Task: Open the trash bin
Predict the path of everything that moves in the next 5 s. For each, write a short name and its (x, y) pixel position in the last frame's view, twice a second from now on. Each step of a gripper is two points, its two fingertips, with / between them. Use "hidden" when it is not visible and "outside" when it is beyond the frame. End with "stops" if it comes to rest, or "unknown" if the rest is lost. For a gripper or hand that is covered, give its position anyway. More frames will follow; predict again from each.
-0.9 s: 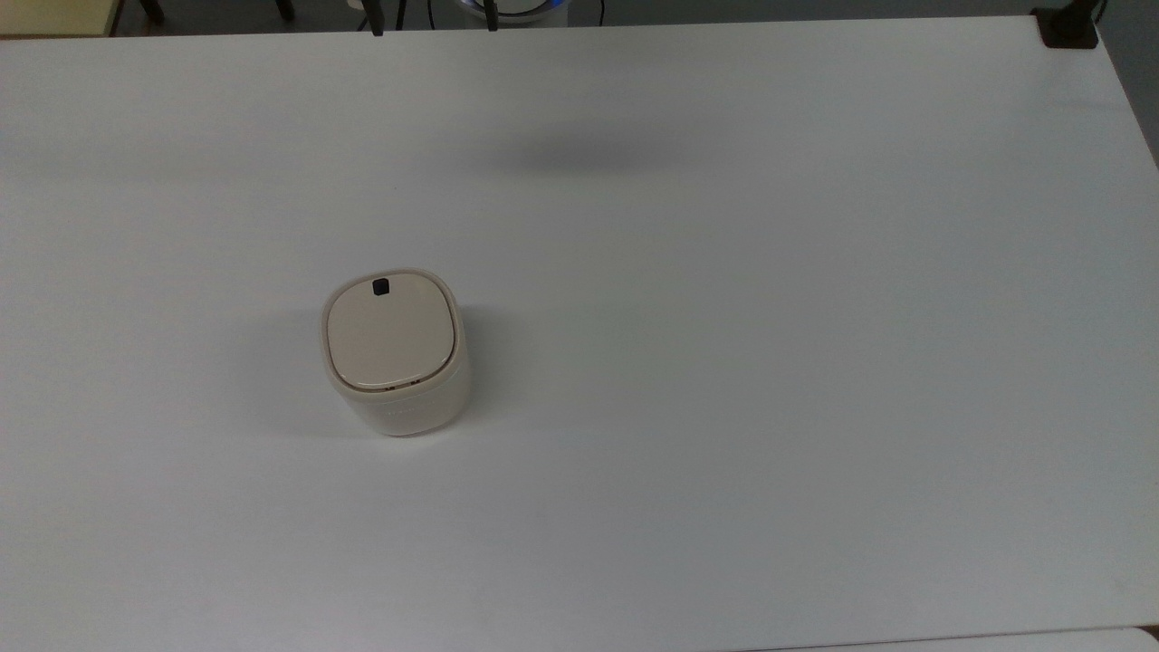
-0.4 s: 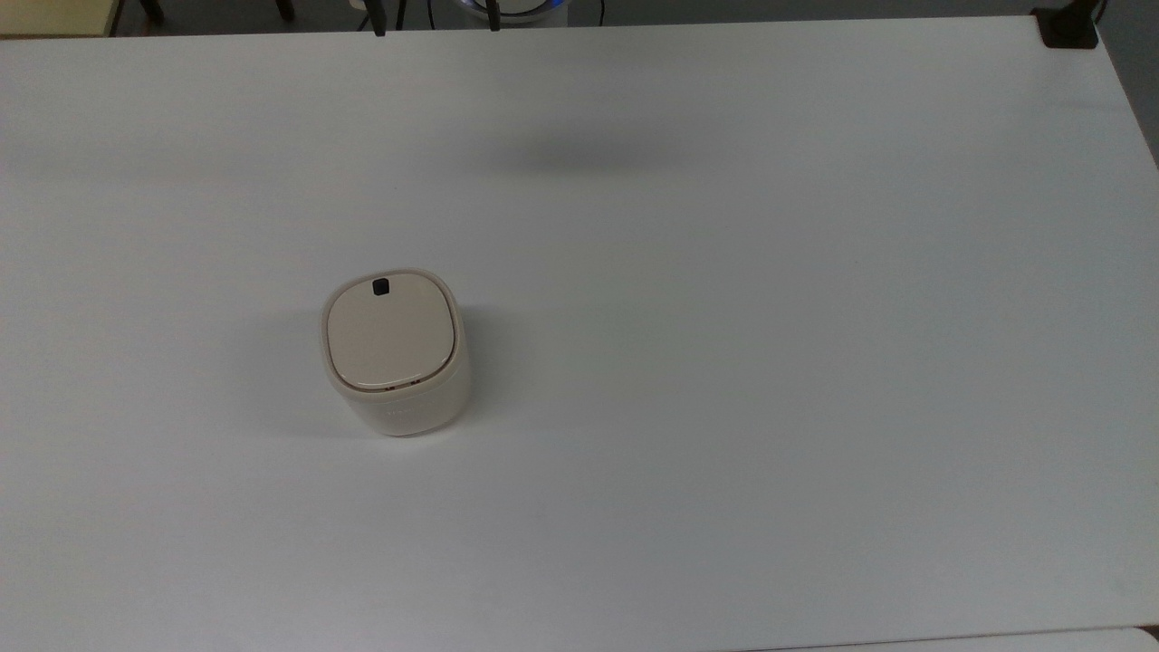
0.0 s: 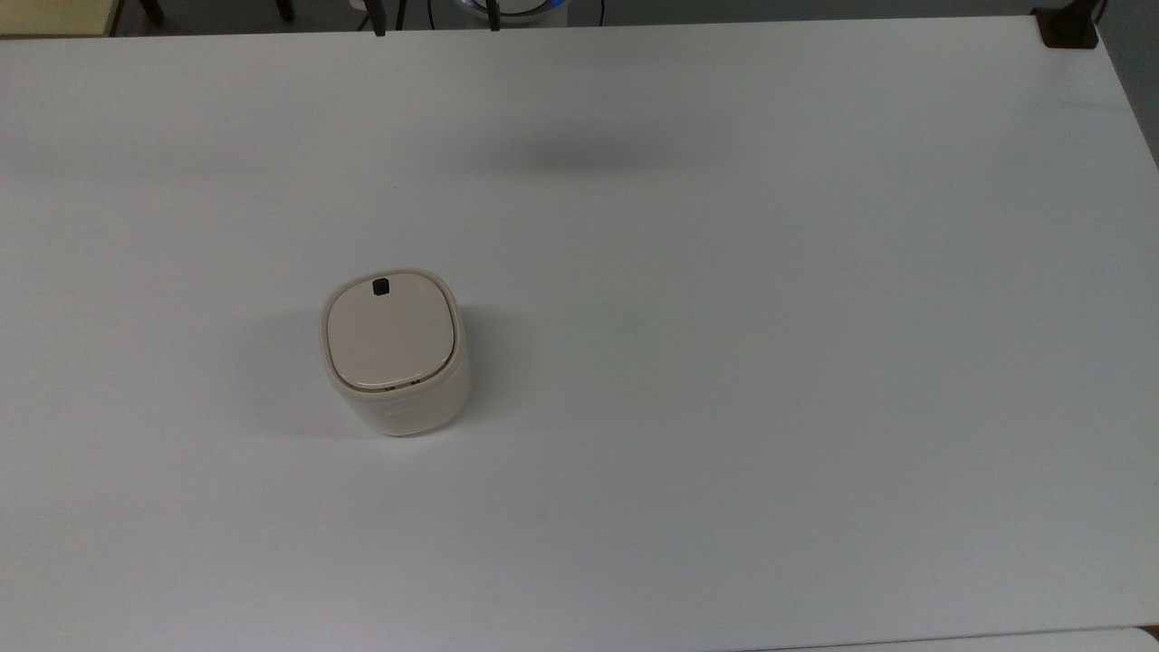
gripper: (388, 33)/(491, 28) (388, 34)/(491, 28) (391, 54)/(488, 45) (431, 83)/(447, 81) (413, 150)/(414, 150) (394, 233)/(395, 233) (390, 284)/(391, 284) (380, 303)/(381, 303) (374, 304)/(375, 304) (369, 275)/(371, 276) (373, 135)/(403, 142)

